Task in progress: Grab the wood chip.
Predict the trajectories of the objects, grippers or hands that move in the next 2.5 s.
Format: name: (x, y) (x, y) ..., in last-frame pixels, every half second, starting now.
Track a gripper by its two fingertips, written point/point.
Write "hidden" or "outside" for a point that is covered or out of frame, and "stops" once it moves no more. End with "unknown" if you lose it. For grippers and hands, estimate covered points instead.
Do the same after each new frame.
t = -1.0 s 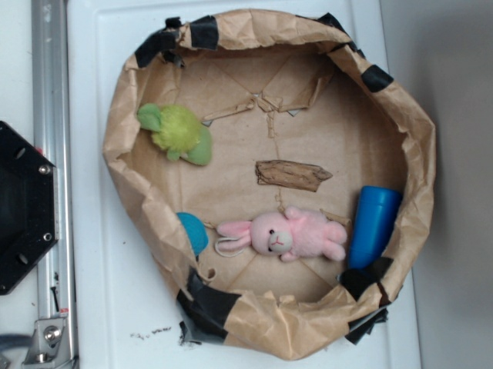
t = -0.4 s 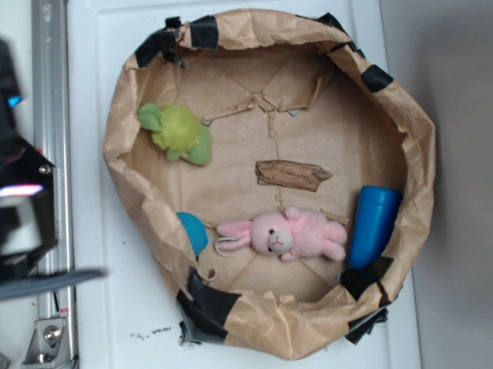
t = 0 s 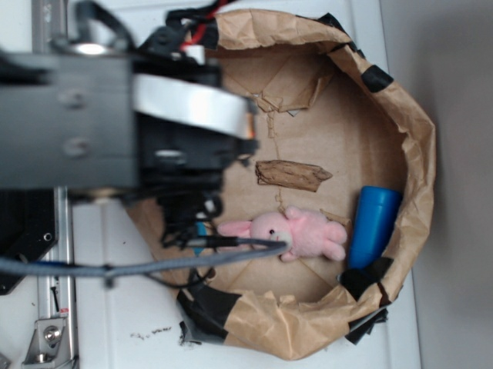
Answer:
pink plush bunny: (287, 234) (295, 236) (301, 236) (305, 233) (308, 224) (307, 217)
robot's right gripper: (199, 102)/(199, 193) (283, 144)/(262, 214) (316, 155)/(281, 210) (307, 151)/(286, 189) (276, 124)/(263, 159) (253, 96)/(249, 147)

